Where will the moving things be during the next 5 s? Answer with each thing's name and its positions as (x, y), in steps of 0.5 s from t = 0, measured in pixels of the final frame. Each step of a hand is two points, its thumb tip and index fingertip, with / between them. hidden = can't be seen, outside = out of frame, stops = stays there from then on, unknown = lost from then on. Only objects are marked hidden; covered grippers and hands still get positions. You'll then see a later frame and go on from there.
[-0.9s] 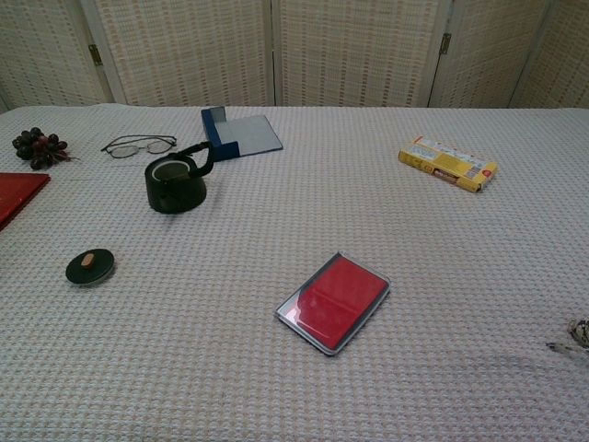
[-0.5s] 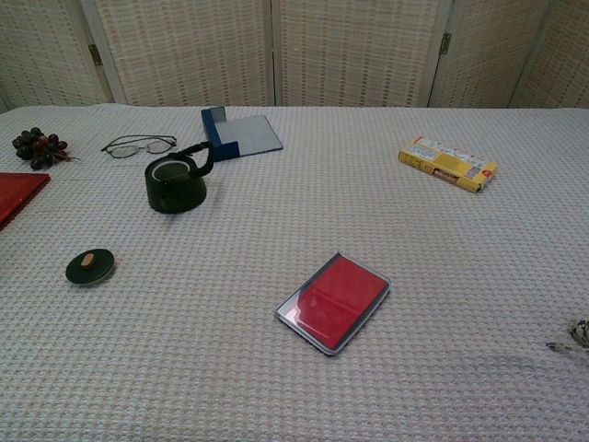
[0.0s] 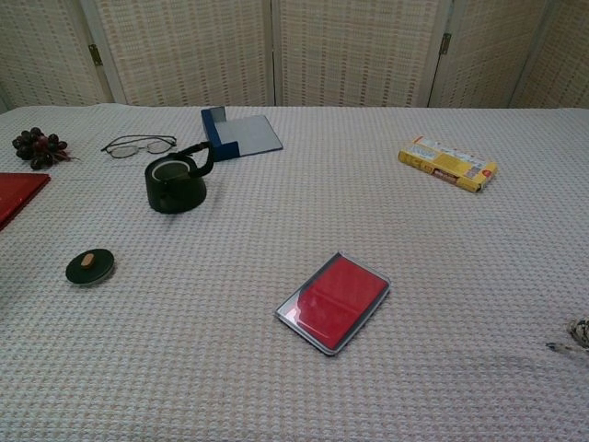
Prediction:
dark green teapot lid with wooden knob: (90, 266) (90, 266) (90, 266) (90, 266) (90, 266) (92, 257) (97, 225) (117, 178) (147, 157) (166, 155) (169, 158)
left robot hand: outside (27, 235)/(71, 190) (69, 270)/(120, 225) (68, 284)/(118, 238) (73, 287)/(115, 250) (78, 279)/(115, 245) (84, 246)/(116, 212) (107, 197)/(135, 165) (137, 175)/(164, 146) (157, 173)/(182, 144) (160, 175)/(184, 148)

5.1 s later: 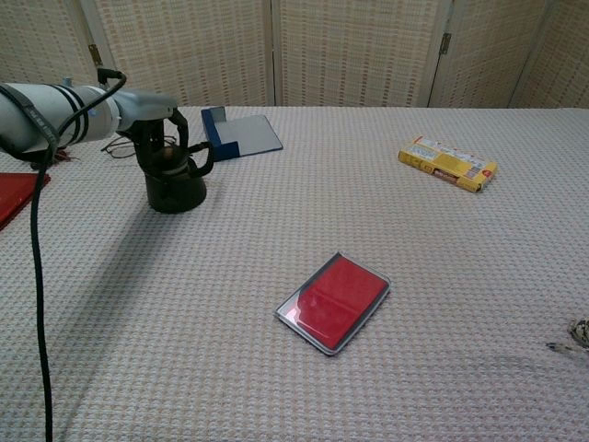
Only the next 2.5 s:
left robot hand: (160, 176)/(184, 148) (160, 176)/(185, 149) (152, 174)/(180, 143) (140, 187)/(172, 155) (142, 193)/(175, 160) (132, 175)/(161, 139)

